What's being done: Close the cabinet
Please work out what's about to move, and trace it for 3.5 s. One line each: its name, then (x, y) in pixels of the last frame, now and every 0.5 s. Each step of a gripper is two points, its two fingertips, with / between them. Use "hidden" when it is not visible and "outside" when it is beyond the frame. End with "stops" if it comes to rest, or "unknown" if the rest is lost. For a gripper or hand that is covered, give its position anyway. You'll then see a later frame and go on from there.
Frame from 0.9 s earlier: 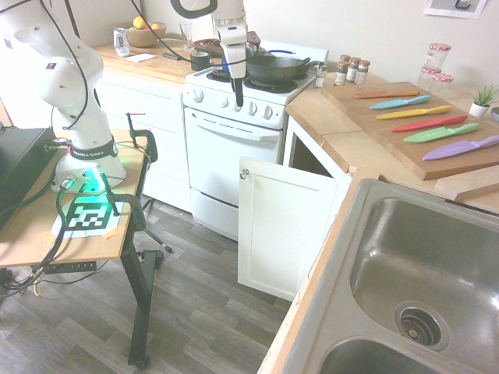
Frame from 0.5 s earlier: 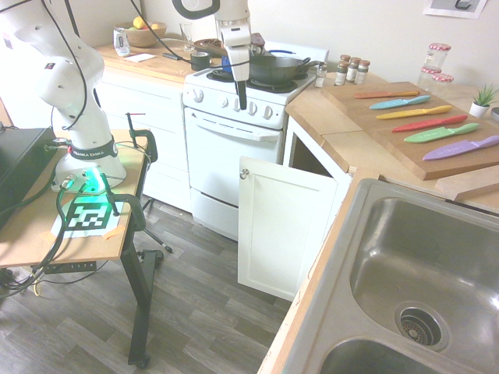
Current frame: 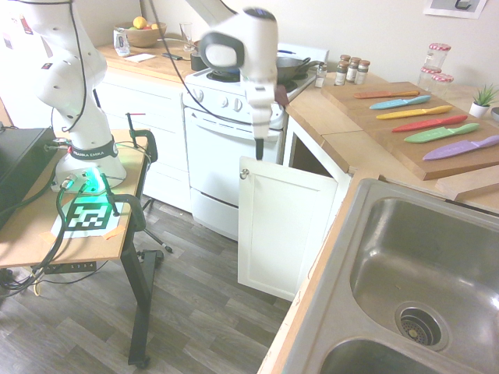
white cabinet door: (281, 230) (281, 230) (281, 230) (281, 230) (281, 230) (281, 230) (281, 229) (290, 223)
gripper: (259, 156)/(258, 140) (279, 186)/(278, 168) (283, 194)/(282, 176) (281, 198)/(279, 182) (281, 194)/(279, 183) (281, 189)/(280, 185) (279, 184)/(279, 184) (278, 166)/(278, 166)

